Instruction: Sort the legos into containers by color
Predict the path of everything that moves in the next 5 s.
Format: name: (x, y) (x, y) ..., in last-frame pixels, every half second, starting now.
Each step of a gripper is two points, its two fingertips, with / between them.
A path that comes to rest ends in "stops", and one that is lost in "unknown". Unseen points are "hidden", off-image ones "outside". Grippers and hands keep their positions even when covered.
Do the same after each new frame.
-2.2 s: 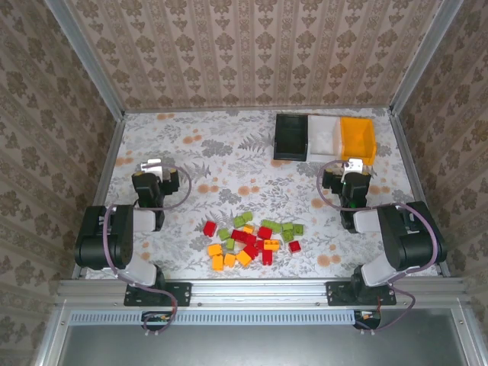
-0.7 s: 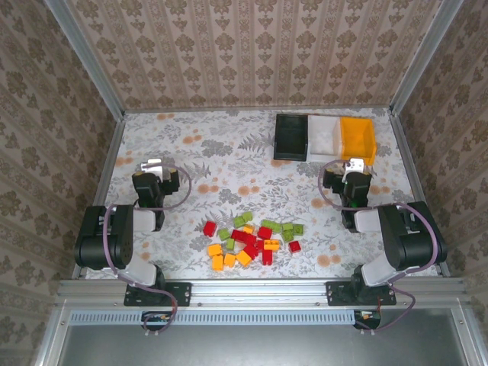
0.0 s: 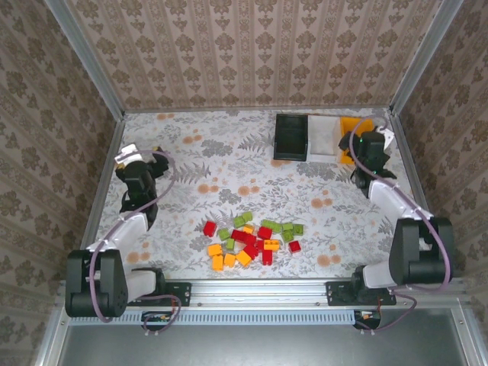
joined black, white and orange bins: (324, 139) (318, 141) (311, 143) (302, 147) (280, 159) (259, 171) (246, 178) stops
red lego brick: (210, 228) (210, 228) (210, 228) (210, 228) (210, 228) (210, 228) (210, 228) hidden hidden hidden (211, 183)
robot's left gripper: (128, 162)/(153, 149) (130, 169)/(144, 150) (151, 172)/(167, 155) (165, 181)/(186, 165) (160, 190)/(181, 175) (160, 195)/(181, 179) (174, 197)/(197, 187) (197, 220)/(217, 219) (202, 225)/(214, 225) (204, 201)/(213, 201) (203, 175)/(211, 174)
robot's right gripper: (351, 138)/(374, 153) (336, 132)/(354, 142) (335, 144)/(343, 147) (304, 157)/(310, 158) (267, 175)/(273, 175) (261, 183)/(269, 183) (264, 176)/(283, 177) (279, 190)/(297, 190) (282, 186)/(302, 187) (285, 186)/(305, 188) (293, 192)/(312, 194)

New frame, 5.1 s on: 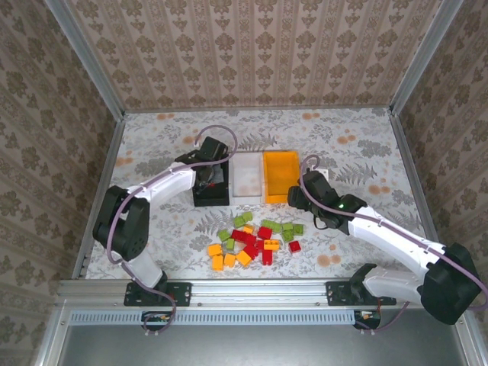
small red lego brick: (294, 246) (294, 246) (294, 246) hidden hidden hidden hidden hidden (218, 188) stops
robot's left gripper: (204, 175)/(214, 174) (206, 166)/(234, 164) (199, 203)/(226, 203) (189, 206)/(216, 203) (185, 207)/(213, 203) (177, 212)/(204, 206) (169, 222)/(195, 214) (168, 223)/(194, 215) (174, 219)/(200, 212) (179, 219)/(204, 211) (178, 221)/(203, 212)
robot's right gripper: (294, 192)/(314, 194) (293, 195)/(313, 196) (293, 225)/(310, 225) (286, 248)/(303, 244) (293, 248)/(300, 245) (242, 203)/(249, 200) (202, 175)/(211, 172) (206, 169)/(223, 165) (259, 200)/(278, 196) (286, 223)/(305, 222) (293, 225)/(308, 224)

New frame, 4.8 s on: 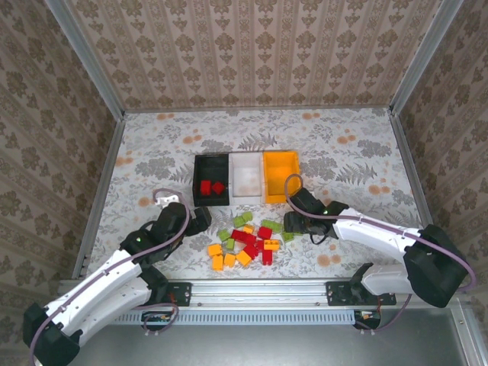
green lego brick: (298, 229) (299, 230) (304, 249) (306, 254) hidden hidden hidden hidden (278, 180) stops
robot's left gripper: (179, 220)/(204, 212) (178, 221)/(203, 212) (180, 222)/(205, 214) (181, 221)/(206, 213) (180, 221)/(205, 212) (182, 218)/(206, 210) (180, 215)/(205, 206) (184, 216)/(208, 210) (207, 232)/(227, 235) (202, 249)/(220, 251) (204, 249)/(215, 250)
robot's right gripper: (290, 222)/(307, 222) (294, 222)/(308, 222) (302, 222)/(318, 224) (299, 246)/(316, 245) (298, 253)/(312, 252) (289, 221)/(297, 221) (278, 175)/(286, 175) (273, 169)/(290, 169) (283, 183)/(300, 184) stops

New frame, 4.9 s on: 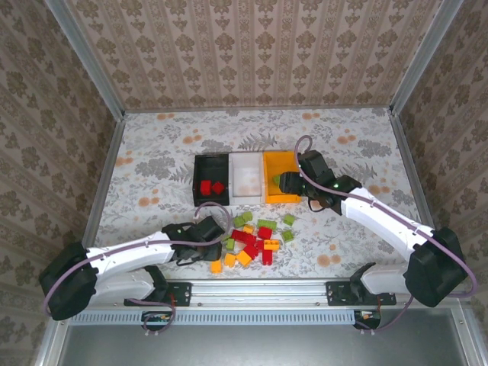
green lego brick: (289, 219) (289, 219) (289, 219) (289, 219) hidden hidden hidden hidden (274, 166) stops
robot's left gripper: (204, 249)/(215, 250) (218, 214)/(229, 215) (243, 177)/(253, 178) (243, 167)/(268, 168) (223, 195)/(250, 200) (198, 211)/(225, 211) (192, 218)/(219, 216) (186, 221)/(212, 217) (184, 225)/(210, 220) stops
robot's right gripper: (285, 180)/(302, 182) (287, 183)/(305, 185) (296, 195)/(314, 196) (292, 206)/(310, 208) (281, 216)/(299, 216) (287, 216)/(296, 217) (281, 189)/(290, 189) (274, 170)/(283, 170) (277, 172)/(294, 172) (284, 236)/(301, 231) (282, 240)/(299, 235)

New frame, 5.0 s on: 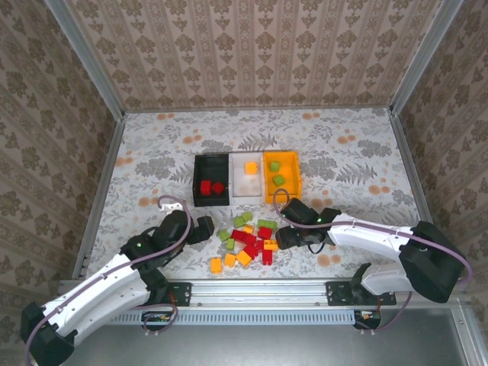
robot's left gripper: (182, 227)/(207, 221) (182, 228)/(207, 222) (182, 228)/(207, 221) (184, 229)/(209, 223) (197, 232)/(220, 232) (219, 239)/(235, 244) (224, 240)/(231, 242) (227, 232)/(231, 234) (260, 182)/(264, 183) (271, 164)/(281, 168) (253, 169)/(276, 175)
robot's right gripper: (282, 240)/(299, 235) (288, 235)/(298, 233) (284, 201)/(292, 199) (272, 176)/(283, 175) (273, 174)/(291, 174) (280, 182)/(297, 182) (283, 177)/(301, 178) (288, 176)/(306, 178) (302, 187)/(320, 191) (306, 190)/(324, 195) (306, 190)/(324, 194)

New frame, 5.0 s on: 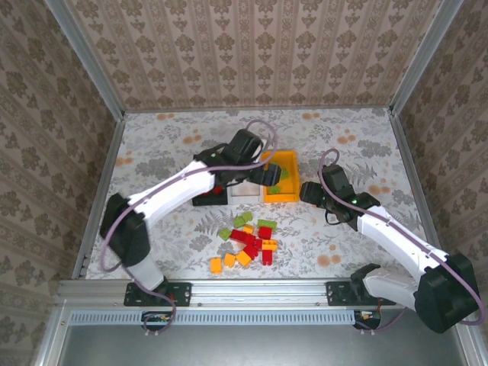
green lego brick: (224, 233) hidden (224, 233) hidden (214, 234) hidden hidden hidden (285, 181) stops
robot's left gripper: (252, 169)/(275, 175) (209, 226)/(236, 230) (209, 225)/(229, 226) (206, 233)/(221, 233) (195, 230)/(216, 231) (204, 234)/(220, 235) (210, 233)/(219, 234) (260, 181)/(268, 183) (265, 169)/(288, 174) (234, 186)/(261, 191) (201, 217)/(228, 218)
robot's right gripper: (306, 190)/(323, 194) (303, 191)/(321, 195) (303, 191)/(321, 195) (303, 191)/(321, 195) (303, 191)/(321, 195) (303, 191)/(321, 195) (304, 191)/(322, 195) (306, 191)/(324, 195) (305, 191)/(323, 195) (272, 231)/(290, 225) (261, 231)/(280, 225)

